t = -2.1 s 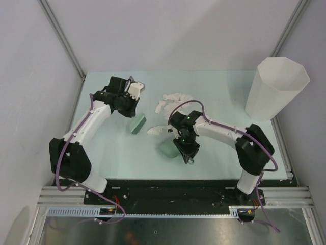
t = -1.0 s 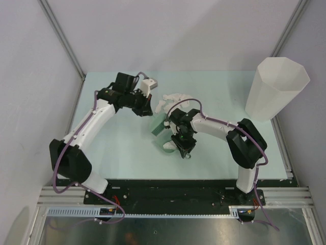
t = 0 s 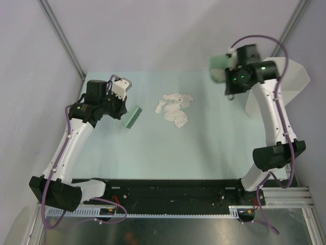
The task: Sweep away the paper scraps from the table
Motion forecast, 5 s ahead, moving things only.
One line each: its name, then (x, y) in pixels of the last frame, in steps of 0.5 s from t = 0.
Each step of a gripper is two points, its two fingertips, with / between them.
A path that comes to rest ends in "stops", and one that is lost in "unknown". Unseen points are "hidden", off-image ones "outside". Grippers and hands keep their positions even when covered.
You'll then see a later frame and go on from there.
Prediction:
green hand brush: (130, 116) (132, 117) (133, 118) (135, 119) (137, 119) (139, 120) (140, 121) (141, 121) (139, 117) (162, 103) (175, 113)
green dustpan: (221, 72) (268, 63) (301, 51) (301, 51) (301, 58) (297, 59) (291, 58) (294, 18) (202, 77) (196, 134) (194, 141)
robot's left gripper: (126, 111)/(126, 111) (127, 111)/(127, 111) (128, 113)/(128, 113) (129, 113)/(129, 113) (130, 113)/(131, 114) (133, 112)/(133, 113) (134, 114)/(134, 114) (134, 113)/(135, 113) (134, 111)/(134, 111) (159, 95)/(160, 95) (177, 106)/(177, 106)
robot's right gripper: (228, 94)/(232, 93) (289, 80)/(294, 79) (315, 74)/(318, 71) (324, 68)/outside (321, 74)/(324, 70) (318, 76)/(320, 72) (314, 71)/(315, 66) (313, 39)/(319, 35) (207, 95)/(211, 93) (202, 154)/(206, 153) (203, 161)/(206, 160)

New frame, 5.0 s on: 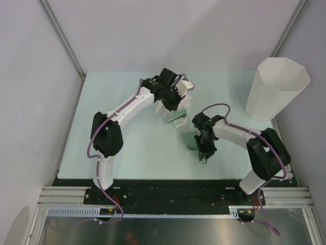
green hand brush: (176, 114) (172, 126) (164, 121) (161, 123) (153, 115) (148, 114) (146, 119) (147, 119) (147, 117) (135, 107) (133, 116)
green dustpan: (194, 141) (184, 146) (184, 148) (183, 140) (190, 129) (241, 63) (297, 54) (308, 50) (264, 43) (182, 92) (170, 145)
large crumpled paper scrap: (178, 120) (180, 141) (177, 144) (179, 138) (184, 125) (237, 53) (296, 45) hidden hidden hidden hidden
folded white paper scrap: (173, 114) (174, 134) (170, 133) (166, 135) (159, 130) (152, 129) (148, 128) stops
robot's left gripper: (176, 109)/(176, 109) (170, 116)/(170, 117) (157, 111)/(157, 111) (162, 117)/(162, 117) (149, 107)/(149, 107) (143, 106)/(144, 106) (142, 111)/(142, 111) (143, 111)/(143, 111) (143, 110)/(143, 110) (130, 99)/(131, 100) (129, 108)/(130, 108)
robot's right gripper: (201, 160)/(205, 159) (195, 164)/(198, 163) (196, 167)/(199, 165) (193, 156)/(196, 155) (200, 147)/(204, 146) (243, 83)/(248, 84) (302, 83)/(307, 82) (322, 73)/(325, 70) (276, 60)/(281, 57) (190, 117)/(193, 114) (188, 160)/(191, 158)

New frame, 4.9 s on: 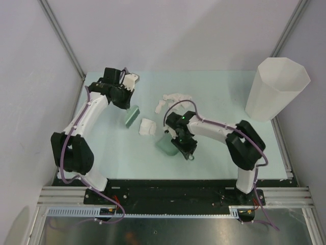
green hand brush: (131, 115) (150, 127) (141, 116) (130, 108) (129, 112) (130, 113) (130, 114) (130, 115) (135, 115) (151, 100) (178, 98)
green dustpan: (171, 145) (164, 142) (164, 137) (184, 111) (282, 59) (302, 58) (300, 53) (289, 56) (260, 43) (208, 100) (215, 110)
folded white paper scrap: (148, 128) (157, 137) (156, 131) (179, 105) hidden (304, 61) hidden hidden hidden hidden hidden
robot's left gripper: (129, 107)/(129, 107) (147, 119)/(147, 119) (136, 108)/(137, 108) (124, 101)/(124, 102) (124, 104)/(124, 104) (124, 106)/(125, 106) (124, 106)/(125, 106) (125, 107)/(125, 108) (128, 109)/(128, 109) (155, 87)/(156, 87) (185, 90)/(185, 90)
robot's right gripper: (188, 158)/(190, 155) (181, 156)/(184, 153) (179, 153)/(182, 150) (194, 131)/(197, 129) (277, 85)/(282, 85) (313, 83)/(318, 80) outside (317, 70)/(320, 66) (259, 64)/(265, 63) (215, 123)/(219, 123) (220, 134)/(224, 134)

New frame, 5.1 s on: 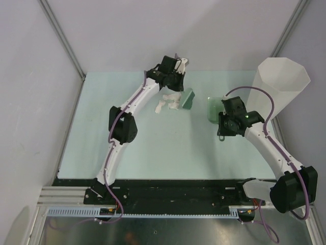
green hand brush: (186, 97) (160, 106) (144, 115) (139, 113) (144, 119) (150, 119) (153, 116) (160, 124) (161, 125) (155, 116) (144, 110)
green dustpan: (217, 113) (204, 119) (186, 139) (177, 145) (168, 143) (171, 145) (177, 148) (175, 144) (176, 137) (178, 135) (191, 121)
small narrow paper scrap: (160, 106) (149, 106) (135, 109) (135, 109) hidden hidden (135, 109) (135, 109) hidden (135, 109) (135, 109)
twisted white paper scrap: (172, 97) (155, 99) (151, 102) (151, 102) (151, 102) (151, 102) (151, 102) hidden (151, 102) stops
ragged crumpled paper scrap: (178, 103) (164, 109) (149, 120) (149, 120) (156, 124) (161, 127) (165, 129) (169, 133) (173, 131) (175, 131) (188, 117)
robot's left gripper: (182, 90)/(182, 90) (152, 100)/(152, 100) (135, 108)/(135, 108) (125, 103)/(125, 103) (141, 112)/(142, 112) (145, 116)/(145, 116) (149, 108)/(149, 108) (157, 119)/(157, 119) (154, 117)/(154, 117) (144, 107)/(144, 108) (133, 102)/(133, 102)
robot's right gripper: (219, 134)/(223, 134) (208, 140)/(212, 140) (195, 157)/(198, 156) (189, 162)/(193, 160) (181, 157)/(185, 155) (185, 159)/(188, 157) (194, 164)/(197, 162) (189, 158)/(193, 157) (188, 155)/(191, 153) (189, 152)/(192, 151) (196, 144)/(200, 142)

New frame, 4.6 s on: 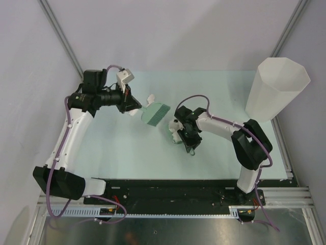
green hand brush: (153, 113) (140, 109) (138, 113) (138, 116) (138, 117) (137, 116) (135, 107) (136, 97) (143, 96) (150, 98) (150, 99)
green dustpan: (178, 134) (196, 116) (265, 68) (301, 51) (306, 54) (298, 48) (225, 61) (181, 110) (173, 133) (173, 140) (174, 139)
ragged crumpled paper scrap: (175, 131) (194, 111) (260, 62) hidden hidden hidden hidden hidden hidden hidden hidden
robot's left gripper: (141, 105)/(141, 106) (131, 102)/(132, 102) (131, 106)/(131, 106) (130, 108)/(130, 108) (130, 109)/(130, 109) (130, 109)/(130, 109) (128, 100)/(128, 100) (128, 90)/(128, 90) (143, 84)/(144, 84) (150, 92)/(150, 92) (151, 93)/(151, 93)
robot's right gripper: (189, 151)/(192, 150) (204, 136)/(208, 135) (251, 83)/(256, 83) (303, 80)/(308, 78) (323, 73)/outside (320, 72)/(325, 68) (222, 77)/(226, 74) (184, 136)/(188, 135) (188, 154)/(192, 152) (188, 157)/(192, 154) (182, 151)/(195, 141)

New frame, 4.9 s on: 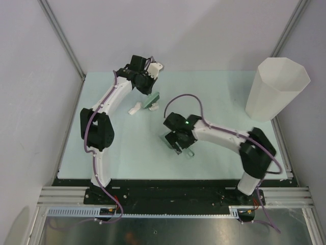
green hand brush: (150, 99) (151, 99) (152, 99) (152, 100) (152, 111) (153, 110) (152, 112) (153, 111) (150, 107) (138, 96) (130, 88)
green dustpan: (174, 139) (174, 139) (175, 139) (174, 135) (174, 128) (177, 137) (176, 142) (171, 135) (169, 126) (176, 116) (181, 108)
twisted white paper scrap: (153, 105) (154, 105) (154, 105) (156, 107) (159, 111) (162, 121) (164, 128) (164, 128) (166, 125) (174, 116) (179, 110)
robot's left gripper: (151, 92)/(151, 93) (152, 93)/(152, 93) (152, 93)/(152, 94) (152, 94)/(152, 94) (151, 104)/(151, 104) (151, 113)/(151, 113) (149, 106)/(149, 107) (158, 116)/(158, 116) (144, 98)/(144, 98) (118, 78)/(118, 78) (121, 85)/(121, 85)
robot's right gripper: (181, 151)/(194, 141) (185, 157)/(198, 147) (184, 158)/(194, 151) (188, 153)/(192, 151) (188, 146)/(192, 143) (196, 153)/(199, 150) (194, 157)/(197, 154) (184, 147)/(187, 144) (179, 140)/(182, 137) (192, 124)/(196, 122) (196, 126)/(200, 124)

